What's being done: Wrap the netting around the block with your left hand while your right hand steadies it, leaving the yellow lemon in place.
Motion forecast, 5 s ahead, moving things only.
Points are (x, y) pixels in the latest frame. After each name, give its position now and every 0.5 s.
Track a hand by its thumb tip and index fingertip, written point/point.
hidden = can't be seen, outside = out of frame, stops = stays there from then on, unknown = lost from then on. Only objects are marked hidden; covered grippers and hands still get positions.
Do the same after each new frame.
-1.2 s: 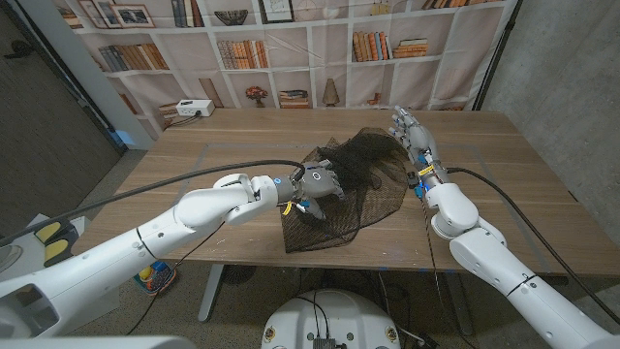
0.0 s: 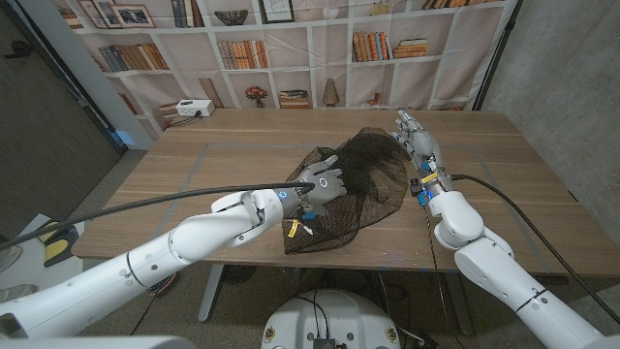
black mesh netting: (347, 191) (347, 191) (347, 189) (347, 185) (349, 181) (354, 170) (353, 160) (355, 156) (350, 148) (354, 147) (359, 147)
teal block: hidden hidden hidden hidden hidden hidden hidden (322, 162) (325, 156) (329, 151) (333, 146)
left robot hand: (325, 215)/(345, 193) (325, 210)/(340, 198) (325, 207)/(335, 202) (325, 207)/(331, 203) (326, 200)/(333, 195) (326, 175)/(333, 166) (321, 148)/(328, 138) (326, 130)/(333, 120) (329, 111)/(337, 103) (342, 113)/(349, 105) (354, 115)/(361, 106)
right robot hand: (393, 135)/(396, 120) (394, 132)/(397, 118) (394, 130)/(398, 117) (394, 129)/(398, 116) (394, 127)/(397, 114) (393, 126)/(397, 112) (393, 122)/(397, 110) (397, 122)/(400, 109) (405, 124)/(409, 111) (412, 123)/(416, 110) (420, 122)/(424, 109)

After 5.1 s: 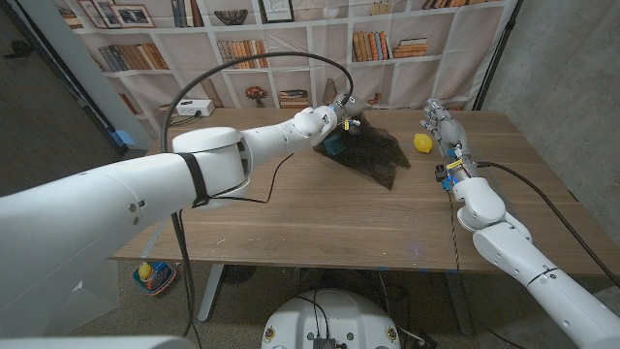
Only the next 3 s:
left robot hand: (356, 115)/(363, 107) (351, 109)/(357, 91) (345, 102)/(350, 76) (327, 92)/(330, 64) (327, 81)/(318, 56) (317, 73)/(302, 57) (301, 80)/(292, 74)
right robot hand: (421, 122)/(425, 109) (421, 121)/(425, 107) (421, 120)/(424, 106) (415, 117)/(419, 105) (410, 118)/(412, 107) stops

